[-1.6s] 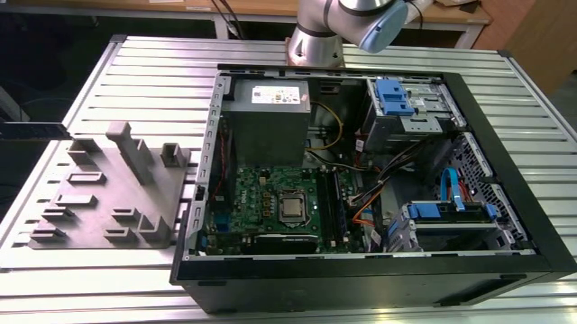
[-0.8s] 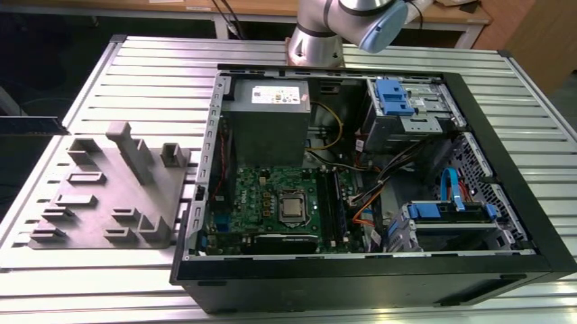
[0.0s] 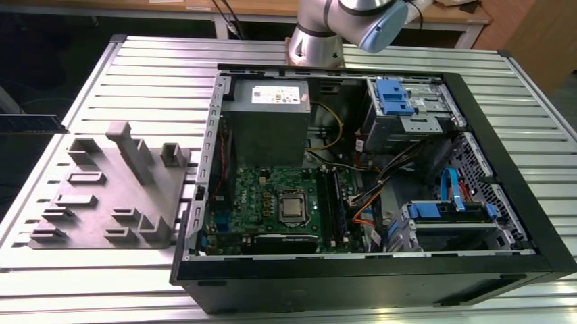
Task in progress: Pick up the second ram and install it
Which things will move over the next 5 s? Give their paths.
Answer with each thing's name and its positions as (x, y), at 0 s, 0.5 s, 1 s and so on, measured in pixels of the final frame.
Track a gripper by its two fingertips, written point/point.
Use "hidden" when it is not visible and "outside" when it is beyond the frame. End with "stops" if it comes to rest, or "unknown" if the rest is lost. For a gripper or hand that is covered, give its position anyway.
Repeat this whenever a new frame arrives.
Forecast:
dark blue RAM stick: (0, 123) (1, 123) (2, 123) (10, 124) (18, 124) (28, 124) (42, 124) (56, 125) (70, 125) (85, 125) (97, 125)
gripper: outside outside outside outside (9, 136)/(9, 136) (20, 136)/(20, 136) (33, 136)/(33, 136) (46, 136)/(46, 136) (62, 136)/(62, 136) (78, 135)/(78, 135) (92, 135)/(92, 135)

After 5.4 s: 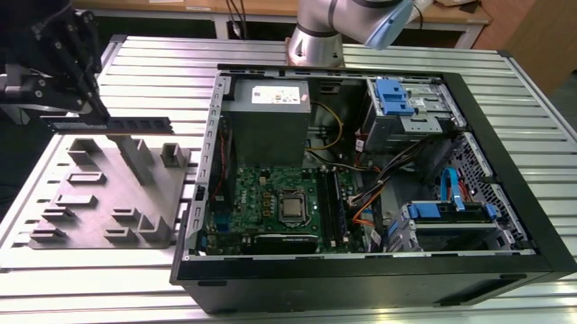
dark blue RAM stick: (107, 125) (117, 125) (126, 126) (136, 126) (145, 126) (155, 126) (164, 126) (173, 126) (182, 126) (193, 126) (205, 127)
gripper: (100, 135)/(100, 135) (109, 135)/(109, 135) (118, 135)/(118, 135) (128, 135)/(128, 135) (137, 135)/(137, 135) (147, 135)/(147, 135) (155, 135)/(155, 135) (164, 134)/(164, 134) (174, 134)/(174, 134) (184, 134)/(184, 134) (196, 134)/(196, 134)

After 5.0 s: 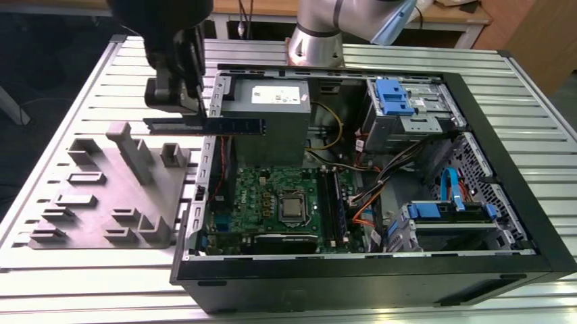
dark blue RAM stick: (205, 127) (217, 127) (229, 127) (242, 127) (254, 128) (267, 129) (280, 129) (289, 132) (296, 136) (304, 139) (312, 142)
gripper: (196, 134)/(196, 134) (206, 134)/(206, 134) (219, 134)/(219, 134) (233, 134)/(233, 134) (247, 134)/(247, 134) (264, 134)/(264, 134) (274, 136)/(274, 136) (282, 139)/(282, 139) (292, 142)/(292, 142) (301, 144)/(301, 144) (306, 148)/(306, 148)

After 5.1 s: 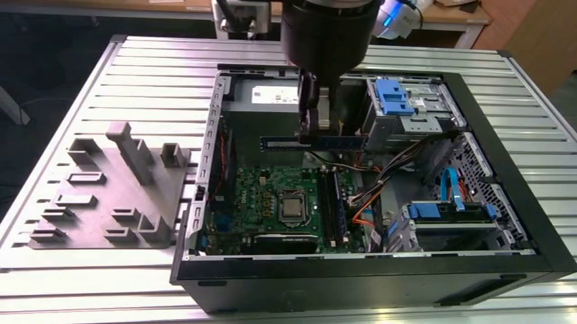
dark blue RAM stick: (314, 143) (313, 147) (312, 151) (311, 154) (310, 157) (309, 158) (308, 158) (308, 160) (307, 162) stops
gripper: (307, 149)/(307, 149) (308, 153)/(308, 153) (308, 157)/(308, 157) (307, 161)/(307, 161) (306, 163)/(306, 163) (305, 164)/(305, 164) (305, 163)/(305, 163) (304, 163)/(304, 163) (304, 166)/(304, 166) (303, 169)/(303, 169) (303, 171)/(303, 171)

